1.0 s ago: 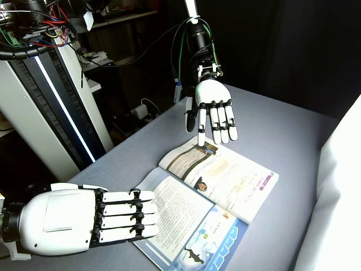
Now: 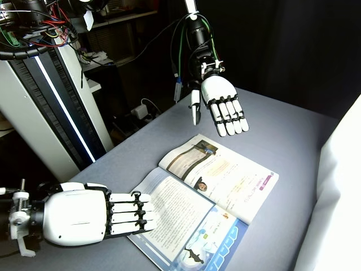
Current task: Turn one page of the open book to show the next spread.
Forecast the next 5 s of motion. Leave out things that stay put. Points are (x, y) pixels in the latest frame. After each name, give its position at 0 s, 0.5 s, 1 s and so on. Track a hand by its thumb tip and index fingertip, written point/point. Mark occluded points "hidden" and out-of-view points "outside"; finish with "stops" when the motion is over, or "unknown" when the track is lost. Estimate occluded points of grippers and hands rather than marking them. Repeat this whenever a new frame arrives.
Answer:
printed book page: (178, 224) (178, 224) (178, 224) (182, 221) (199, 208) (201, 193) (206, 180) (219, 172) (219, 172) (218, 178) (218, 178)
left robot hand: (106, 188)/(150, 198) (100, 198)/(142, 211) (102, 198)/(143, 210) (108, 196)/(149, 208) (127, 185)/(166, 193) (146, 159)/(183, 160) (163, 134)/(198, 129) (169, 115)/(202, 107) (166, 104)/(208, 86) (158, 134)/(205, 124) (137, 168)/(184, 174)
right robot hand: (196, 124)/(223, 135) (201, 123)/(227, 132) (201, 123)/(228, 130) (201, 122)/(228, 129) (201, 121)/(230, 128) (205, 112)/(236, 115) (209, 102)/(243, 101) (215, 93)/(252, 85) (214, 95)/(242, 99) (210, 102)/(241, 101) (200, 113)/(232, 116)

